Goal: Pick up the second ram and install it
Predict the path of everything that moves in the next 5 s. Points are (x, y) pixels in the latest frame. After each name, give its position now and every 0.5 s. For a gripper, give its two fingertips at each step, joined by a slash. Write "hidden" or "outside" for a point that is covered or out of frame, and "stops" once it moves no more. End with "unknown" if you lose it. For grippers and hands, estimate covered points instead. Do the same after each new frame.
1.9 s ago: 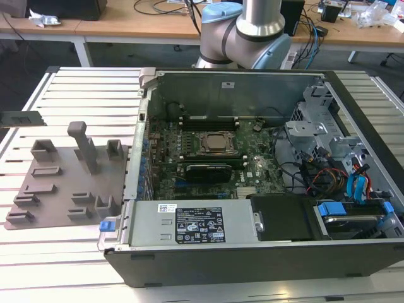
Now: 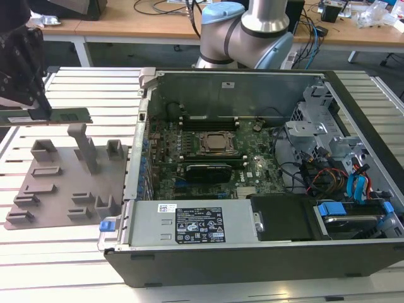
green RAM stick: (39, 117) (53, 117) (65, 117) (79, 116) (95, 116) (116, 116) (136, 116) (157, 116) (176, 116) (195, 116) (210, 116)
gripper: (47, 115)/(46, 116) (63, 114)/(63, 116) (76, 114)/(76, 116) (91, 114)/(91, 116) (108, 114)/(108, 116) (120, 114)/(120, 116) (140, 114)/(140, 116) (166, 114)/(166, 115) (182, 114)/(182, 115) (203, 114)/(203, 115) (215, 114)/(216, 115)

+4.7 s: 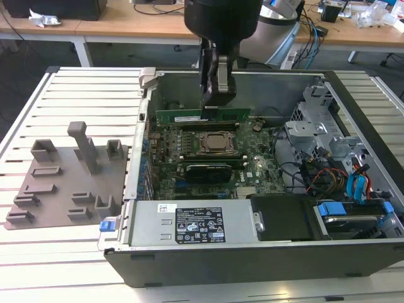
green RAM stick: (203, 116) (215, 116) (230, 117) (234, 117) (234, 119) (232, 123) (230, 128) (229, 131) stops
gripper: (208, 114)/(209, 115) (223, 113)/(223, 115) (238, 113)/(239, 115) (239, 113)/(239, 115) (238, 115)/(239, 117) (235, 120)/(236, 122) (233, 128)/(234, 130) stops

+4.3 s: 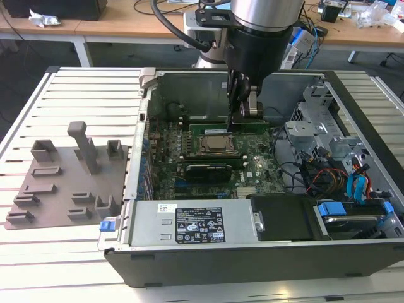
green RAM stick: (229, 129) (229, 132) (228, 134) (228, 136) (228, 139) (227, 141) (226, 143) (226, 146) (225, 149) (223, 151) (222, 152)
gripper: (232, 127)/(233, 129) (232, 128)/(232, 129) (231, 131)/(232, 133) (231, 134)/(231, 136) (230, 137)/(231, 139) (230, 139)/(230, 141) (229, 142)/(230, 143) (229, 144)/(229, 146) (228, 147)/(229, 148) (228, 149)/(228, 151) (227, 152)/(228, 153)

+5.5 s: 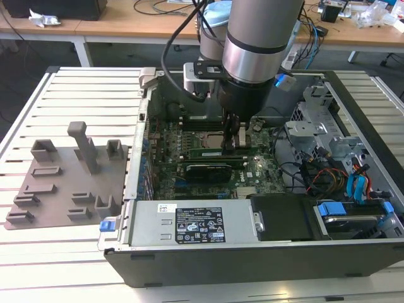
gripper: (226, 151)/(227, 152) (226, 152)/(226, 154) (224, 148)/(224, 150) (222, 146)/(222, 147) (221, 147)/(221, 148) (219, 149)/(219, 150) (217, 150)/(218, 151) (217, 150)/(217, 151) (217, 151)/(217, 153) stops

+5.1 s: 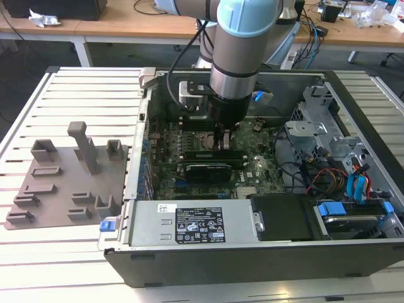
gripper: (217, 153)/(217, 155) (217, 153)/(217, 154) (216, 153)/(216, 154) (216, 153)/(216, 154) (215, 154)/(216, 155) (216, 153)/(216, 154) (216, 154)/(216, 155) (216, 154)/(216, 156) (216, 155)/(216, 156) (216, 148)/(217, 152) (218, 137)/(218, 138)

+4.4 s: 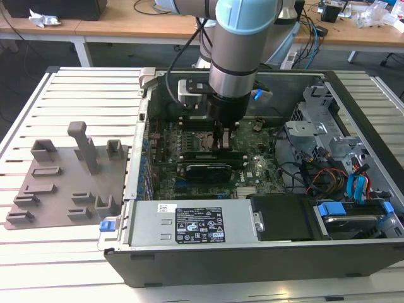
gripper: (216, 151)/(216, 155) (218, 138)/(218, 139) (218, 137)/(218, 137) (224, 140)/(224, 140) (236, 148)/(236, 148) (236, 152)/(236, 152) (232, 148)/(232, 148) (206, 149)/(206, 149) (193, 151)/(193, 152) (192, 153)/(192, 153) (192, 150)/(192, 150)

